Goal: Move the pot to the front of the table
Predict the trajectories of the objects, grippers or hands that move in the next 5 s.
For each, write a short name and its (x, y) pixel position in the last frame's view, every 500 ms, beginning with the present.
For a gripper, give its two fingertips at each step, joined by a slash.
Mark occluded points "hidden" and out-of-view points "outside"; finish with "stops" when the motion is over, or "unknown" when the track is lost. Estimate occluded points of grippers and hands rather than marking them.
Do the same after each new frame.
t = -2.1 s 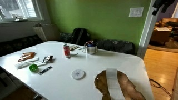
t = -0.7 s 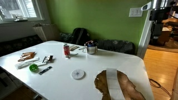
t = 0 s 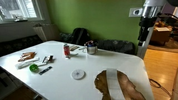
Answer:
gripper: (139, 40)/(140, 46) (135, 38)/(133, 43) (122, 39)/(115, 41) (118, 39)/(111, 40) (116, 35)/(109, 34) (110, 37)/(103, 36) (110, 37)/(103, 36) (112, 41)/(104, 41) (112, 41)/(104, 41) (106, 44)/(98, 42) (104, 46)/(97, 43)

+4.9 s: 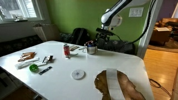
steel pot with items inside: (91, 49) (91, 49) (93, 49) (95, 49) (97, 49) (101, 50) (106, 50) (115, 49) (124, 50) (128, 50) (129, 51)
gripper: (104, 45)/(97, 43) (104, 48)/(97, 45) (103, 48)/(96, 46) (104, 49)/(100, 48) (104, 49)/(104, 49) (111, 49)/(111, 49) (115, 48)/(114, 48) (123, 49)/(122, 49) (134, 50)/(134, 50) (136, 48)/(136, 48) (139, 52)/(139, 52)

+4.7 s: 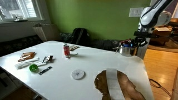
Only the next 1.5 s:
steel pot with items inside: (128, 50) (130, 52) (131, 54) (131, 54)
gripper: (137, 50)/(137, 50) (140, 53)/(139, 52) (141, 54)/(141, 54) (141, 51)/(134, 50)

